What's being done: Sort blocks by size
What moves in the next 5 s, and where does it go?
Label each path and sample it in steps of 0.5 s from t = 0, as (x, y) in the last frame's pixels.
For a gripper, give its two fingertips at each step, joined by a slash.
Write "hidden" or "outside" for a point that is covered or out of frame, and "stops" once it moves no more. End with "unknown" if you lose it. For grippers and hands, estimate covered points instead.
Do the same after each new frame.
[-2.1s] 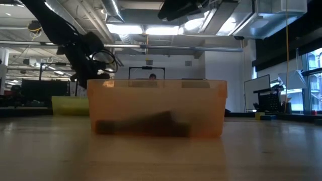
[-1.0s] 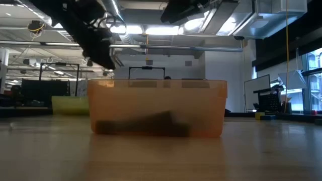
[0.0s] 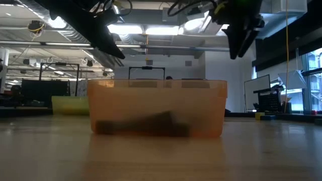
long blue block: hidden hidden hidden hidden hidden hidden hidden hidden hidden (270, 87) (202, 52)
robot's right gripper: (233, 59)/(241, 56) (270, 48)/(268, 52) outside outside outside outside outside outside outside (273, 90)/(269, 91) (198, 46)/(200, 52)

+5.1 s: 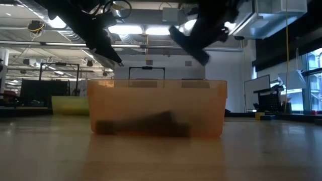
long blue block: (189, 45) (179, 82) (180, 102) (181, 122) stops
yellow block: (260, 116) (260, 116) (260, 116) (260, 116) (260, 116) (260, 116) (260, 116) (260, 116) (258, 116) (256, 116) (252, 116)
robot's right gripper: (189, 47)/(192, 53) (183, 88)/(184, 88) (182, 99)/(184, 95) (184, 54)/(186, 54) (220, 64)/(224, 58) (237, 80)/(247, 75) (247, 101)/(259, 97) (251, 114)/(265, 111) (252, 114)/(266, 111) (245, 118)/(259, 116) (245, 119)/(257, 116)

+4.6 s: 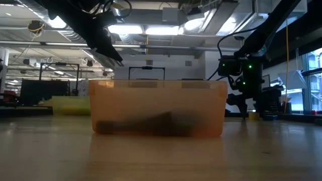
translucent orange bin: (158, 108) (158, 108) (158, 108) (158, 108) (158, 108) (158, 108) (158, 108) (175, 108) (200, 107) stops
yellow block: (255, 116) (251, 116) (247, 116) (240, 116) hidden hidden hidden hidden hidden hidden hidden
robot's right gripper: (244, 118)/(257, 116) (246, 119)/(257, 116) (247, 119)/(250, 118) (241, 119)/(243, 118) (213, 105)/(215, 105) (180, 74)/(181, 76) (179, 84)/(182, 85) (179, 117)/(185, 114) (176, 115)/(182, 112) (160, 96)/(169, 99) (167, 121)/(174, 120)

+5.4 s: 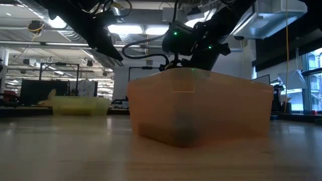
robot's right gripper: (171, 122)/(175, 121) (169, 109)/(172, 108) (173, 74)/(174, 76) (198, 67)/(195, 71) (201, 103)/(198, 103) (202, 107)/(199, 106) (205, 92)/(200, 93) (224, 61)/(224, 61) (236, 81)/(241, 78) (255, 99)/(263, 93) (259, 111)/(269, 107)

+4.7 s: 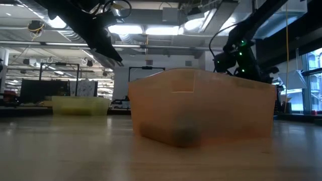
robot's right gripper: (260, 103)/(268, 98) (263, 116)/(274, 112) (258, 120)/(269, 117) (239, 118)/(248, 116) (234, 108)/(243, 106) (233, 112)/(244, 112) (238, 116)/(249, 116) (241, 122)/(253, 122) (244, 122)/(252, 122) (244, 123)/(252, 122) (233, 117)/(240, 117)

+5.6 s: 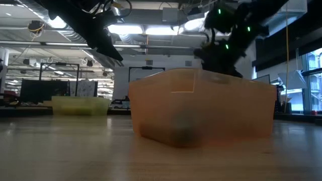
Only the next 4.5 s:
robot's right gripper: (200, 90)/(206, 92) (188, 59)/(191, 65) (200, 56)/(200, 64) (201, 95)/(199, 98) (204, 100)/(202, 102) (207, 88)/(204, 91) (225, 68)/(221, 70) (263, 73)/(258, 71) outside/(309, 87) outside

